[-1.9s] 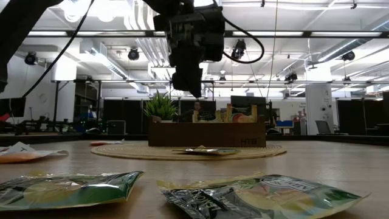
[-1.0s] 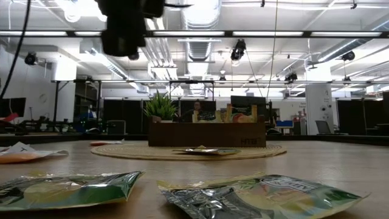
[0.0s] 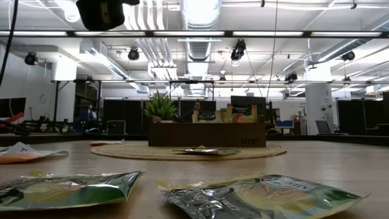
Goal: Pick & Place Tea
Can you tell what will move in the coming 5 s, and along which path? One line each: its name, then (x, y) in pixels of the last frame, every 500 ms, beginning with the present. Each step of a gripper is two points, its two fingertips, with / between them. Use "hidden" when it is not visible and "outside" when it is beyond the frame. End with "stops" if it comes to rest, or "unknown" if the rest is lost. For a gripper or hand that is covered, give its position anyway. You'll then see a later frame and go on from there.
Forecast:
yellow-green tea packet: (208, 151) (208, 151) (208, 151) (208, 151) (208, 151) (208, 151) (208, 151) (208, 151) (208, 151) (205, 150) (201, 139)
robot's left gripper: (135, 0)/outside (149, 14)/outside (179, 43)/(169, 22) (178, 69)/(170, 54) (160, 79)/(153, 66) (134, 82)/(127, 69) (120, 68)/(115, 56) (111, 77)/(106, 66) (111, 74)/(105, 64) (110, 74)/(106, 63) (115, 67)/(111, 54)
robot's right gripper: outside outside outside outside outside outside (238, 20)/(245, 37) (230, 101)/(241, 110) (215, 139)/(228, 142) (216, 159)/(228, 157) (219, 161)/(220, 161)

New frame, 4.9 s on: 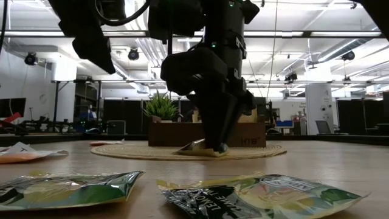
yellow-green tea packet: (202, 149) (197, 97) (196, 42) (194, 27) (191, 12) (188, 1) (188, 1) (185, 4) (193, 26) (201, 48) (206, 74)
robot's left gripper: (113, 69)/(109, 57) (125, 47)/(123, 30) outside (157, 9)/outside (164, 16)/outside (173, 2)/outside outside outside (182, 15)/(182, 15) (199, 34)/(199, 34) (205, 65)/(205, 65)
robot's right gripper: (220, 161)/(222, 161) (209, 113)/(209, 113) (205, 38)/(206, 39) (205, 34)/(205, 34) (196, 14)/(196, 14) (192, 3)/(192, 3) (191, 2)/(191, 3) outside outside outside outside

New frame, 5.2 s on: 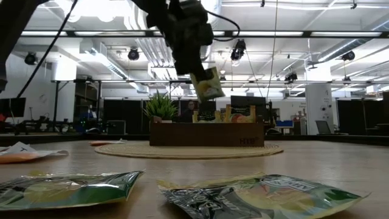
yellow-green tea packet: (207, 85) (205, 112) (205, 119) (205, 120) (205, 123) stops
robot's left gripper: (203, 77)/(203, 77) (202, 103)/(202, 103) (201, 110)/(200, 109) (202, 102)/(203, 97) (208, 89)/(207, 82) (209, 92)/(209, 91) (206, 104)/(206, 104) (206, 113)/(206, 113) (208, 122)/(208, 122) (207, 123)/(207, 123) (204, 127)/(204, 127)

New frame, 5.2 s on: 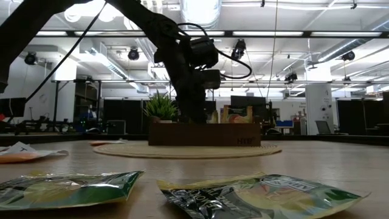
robot's left gripper: (204, 128)/(204, 128) (210, 115)/(210, 115) (209, 84)/(209, 84) (204, 42)/(204, 42) outside outside outside outside outside outside outside

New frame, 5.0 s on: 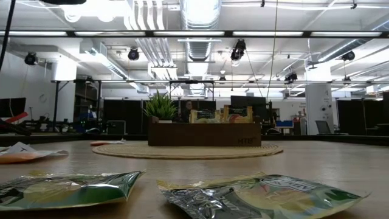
yellow-green tea packet: (66, 190) (66, 190) (66, 190) (66, 191) (70, 194) (65, 194) (63, 193) (63, 193) (64, 192) (69, 187) (74, 182)
robot's left gripper: outside (40, 89)/outside (45, 132)/outside (51, 168)/outside (49, 188)/(39, 190) (62, 138)/(62, 138) (15, 23)/(15, 23) outside outside (51, 152)/outside (52, 192)/outside

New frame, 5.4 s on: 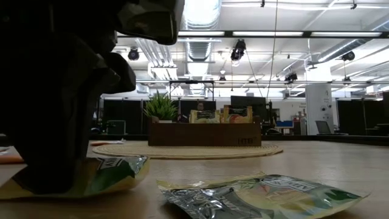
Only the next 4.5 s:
yellow-green tea packet: (78, 178) (129, 110) (180, 43) (213, 1) hidden hidden hidden hidden hidden hidden
robot's left gripper: (45, 217)/(44, 218) (93, 115)/(93, 115) (187, 29)/(187, 29) outside outside outside outside outside outside outside

